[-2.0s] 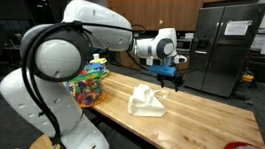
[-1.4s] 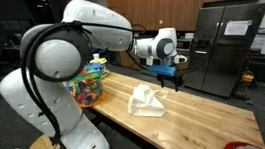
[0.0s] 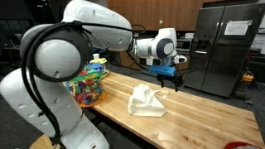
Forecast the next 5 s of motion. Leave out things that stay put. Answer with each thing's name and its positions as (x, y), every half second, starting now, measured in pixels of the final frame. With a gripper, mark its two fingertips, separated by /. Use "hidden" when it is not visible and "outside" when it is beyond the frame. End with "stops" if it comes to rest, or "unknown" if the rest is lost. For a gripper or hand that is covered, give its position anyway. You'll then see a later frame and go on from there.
gripper: (176, 92)/(163, 88) (180, 95)/(167, 90) (201, 103)/(187, 96) (233, 110)/(214, 101) (261, 130)/(237, 118) outside/(242, 132) outside/(242, 139) outside/(239, 139) outside/(236, 140) outside/(235, 140) outside/(234, 143)

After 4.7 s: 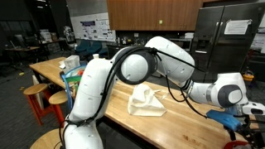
gray knitted cloth: (246, 147) (246, 147) hidden hidden hidden hidden (252, 115) (246, 108) (240, 101) (240, 98) (241, 98)
gripper: outside/(235, 141) outside/(234, 144) outside outside outside outside outside (258, 81)/(256, 80) (251, 74)/(250, 74) stops

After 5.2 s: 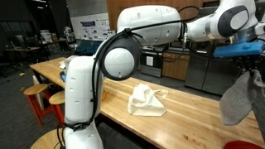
gray knitted cloth: (241, 99) (240, 98) (239, 98) (240, 98) (240, 98) (240, 98) (231, 89) (222, 80) (212, 70) (190, 64) (192, 66)
gripper: (252, 76)/(250, 75) (252, 76)/(250, 75) (252, 76)/(250, 75) (252, 76)/(250, 75) (252, 76)/(250, 75) (252, 76)/(250, 75) (252, 76)/(250, 76) (249, 69)/(247, 70) (221, 50)/(220, 51) (192, 45)/(191, 45) (193, 48)/(192, 48)

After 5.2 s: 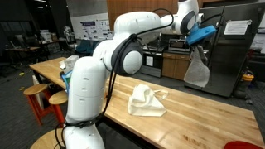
gray knitted cloth: (197, 69) (198, 78) (213, 103) (212, 113) (188, 88) (173, 78) (170, 78) (159, 81) (147, 83) (138, 83) (135, 81)
gripper: (196, 49)/(196, 49) (200, 57)/(199, 57) (219, 81)/(218, 81) (224, 90)/(222, 91) (187, 64)/(186, 64) (174, 59)/(173, 60) (172, 58)/(171, 58) (155, 58)/(155, 59) (138, 68)/(138, 68) (127, 71)/(127, 71) (130, 65)/(130, 65)

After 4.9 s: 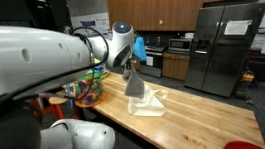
gray knitted cloth: (134, 82) (143, 75) (157, 67) (182, 72) (189, 77) (181, 78) (167, 78) (160, 78) (160, 77) (165, 76) (171, 74)
gripper: (129, 66)/(129, 67) (139, 57)/(139, 58) (155, 49)/(155, 50) (182, 52)/(182, 53) (191, 57)/(190, 57) (185, 58)/(184, 59) (167, 59)/(166, 59) (159, 60)/(158, 61) (155, 60)/(154, 60) (163, 57)/(163, 58) (170, 55)/(170, 56)

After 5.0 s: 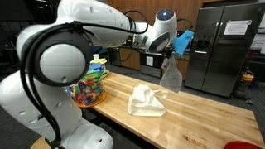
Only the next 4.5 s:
gray knitted cloth: (171, 74) (171, 70) (168, 65) (161, 64) (155, 64) (155, 63) (163, 63) (173, 64) (184, 68) (195, 71)
gripper: (170, 55)/(170, 56) (170, 50)/(170, 51) (167, 48)/(167, 48) (159, 47)/(159, 48) (152, 48)/(152, 48) (153, 47)/(153, 48) (163, 45)/(162, 46) (175, 44)/(175, 45) (194, 44)/(193, 44) (204, 49)/(203, 49)

